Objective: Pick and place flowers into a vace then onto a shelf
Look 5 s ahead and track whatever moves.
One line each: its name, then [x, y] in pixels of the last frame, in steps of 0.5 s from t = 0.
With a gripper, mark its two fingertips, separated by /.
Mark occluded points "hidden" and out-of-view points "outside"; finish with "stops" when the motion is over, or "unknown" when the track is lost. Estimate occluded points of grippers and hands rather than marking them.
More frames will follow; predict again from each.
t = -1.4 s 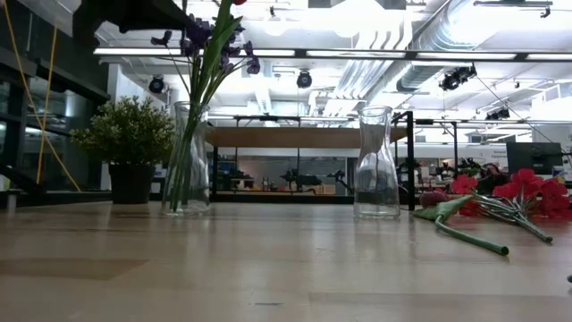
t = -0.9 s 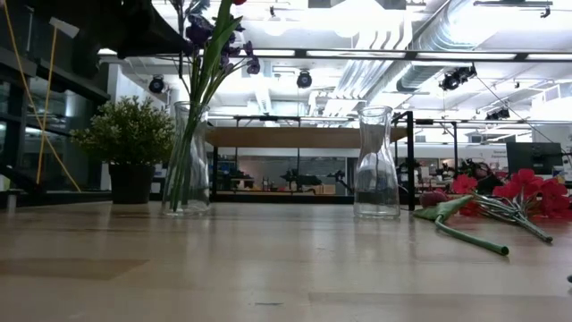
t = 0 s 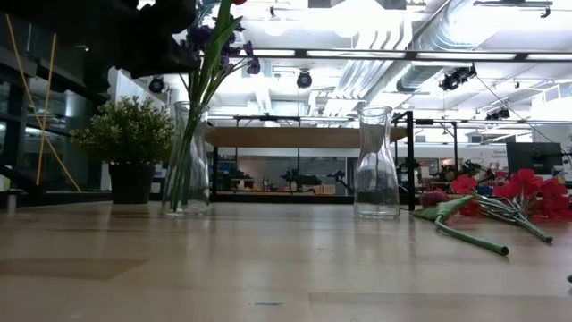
blue flower stem: [191, 23] [194, 28] [196, 33] [198, 38] [198, 38] [197, 32] [191, 13] [196, 4] [192, 7] [189, 11] [186, 14]
robot's left gripper: [200, 64]/[203, 61] [200, 66]/[203, 64] [202, 82]/[210, 76] [204, 85]/[211, 80] [204, 84]/[211, 80] [203, 80]/[209, 76] [199, 48]/[204, 43] [204, 26]/[208, 22] [200, 35]/[204, 33] [198, 30]/[202, 27] [193, 43]/[197, 41]

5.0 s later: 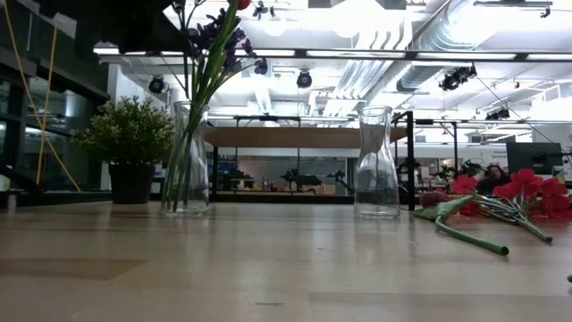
blue flower stem: [186, 14] [186, 22] [187, 29] [187, 35] [187, 39] [187, 44] [190, 47] [188, 65] [188, 73] stops
robot's left gripper: [193, 43]/[197, 41] [189, 55]/[193, 52] [194, 71]/[198, 69] [196, 76]/[200, 73] [196, 82]/[201, 80] [193, 87]/[204, 80] [195, 87]/[211, 77] [201, 79]/[218, 70] [200, 85]/[218, 76] [182, 72]/[197, 63] [168, 83]/[182, 77]

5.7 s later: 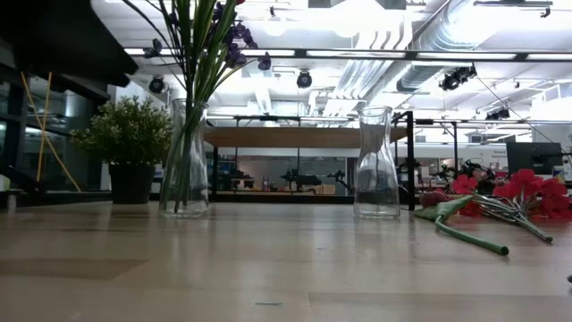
robot's left gripper: [137, 78]/[147, 61] [83, 75]/[90, 41] [20, 15]/outside outside outside outside outside outside outside outside outside
robot's right gripper: outside outside outside outside outside [482, 6]/[489, 19] [487, 60]/[499, 69] [467, 110]/[482, 117] [446, 164]/[463, 170] [433, 174]/[450, 178] [432, 173]/[449, 178]

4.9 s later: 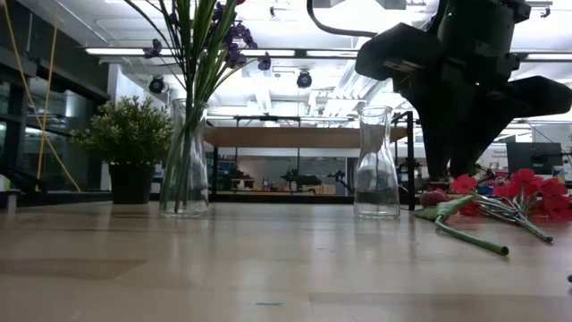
dark pink tulip: [450, 217] [450, 217] [450, 217] [450, 217] [450, 217] [447, 217] [447, 217] [447, 217] [438, 215] [449, 214] [478, 207]
robot's right gripper: [433, 174]/[450, 178] [431, 173]/[449, 178] [412, 168]/[446, 178] [425, 200]/[465, 204] [412, 233]/[454, 232] [406, 230]/[440, 230] [431, 249]/[461, 247] [442, 250]/[456, 249] [456, 252]/[458, 252] [478, 249]/[478, 249] [507, 215]/[507, 215]

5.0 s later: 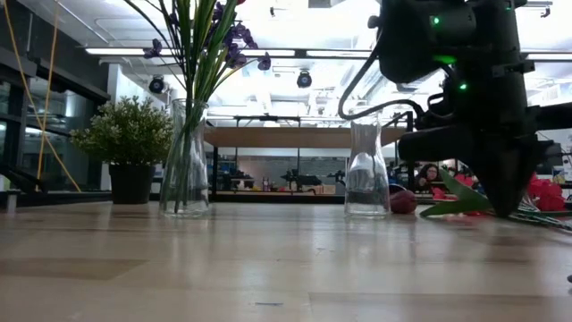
dark pink tulip: [478, 207] [478, 197] [477, 162] [475, 110] [474, 59] hidden hidden hidden hidden [367, 4] [358, 5]
robot's right gripper: [507, 215]/[507, 215] [509, 213]/[509, 213] [510, 162]/[510, 162] [526, 102]/[526, 102] [515, 42]/[515, 42] outside outside outside outside outside [355, 6]/[355, 6]

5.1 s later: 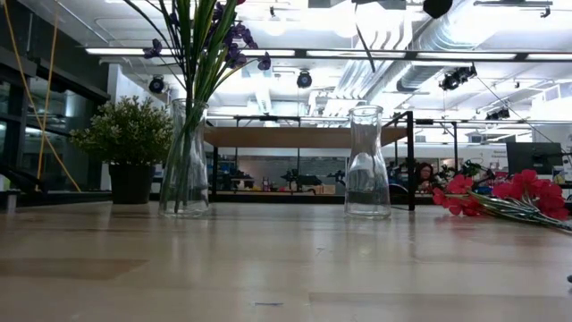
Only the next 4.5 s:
dark pink tulip: [356, 5] [371, 4] [369, 5] [358, 8] [352, 12] [348, 20] [344, 32] [340, 45] [338, 52] [336, 56]
robot's right gripper: [356, 4]/[356, 4] outside outside [358, 16]/[358, 16] [353, 24]/[353, 24] [346, 37]/[346, 37] [336, 56]/[336, 56] [335, 60]/[335, 60] [333, 70]/[333, 70] [330, 73]/[330, 73]

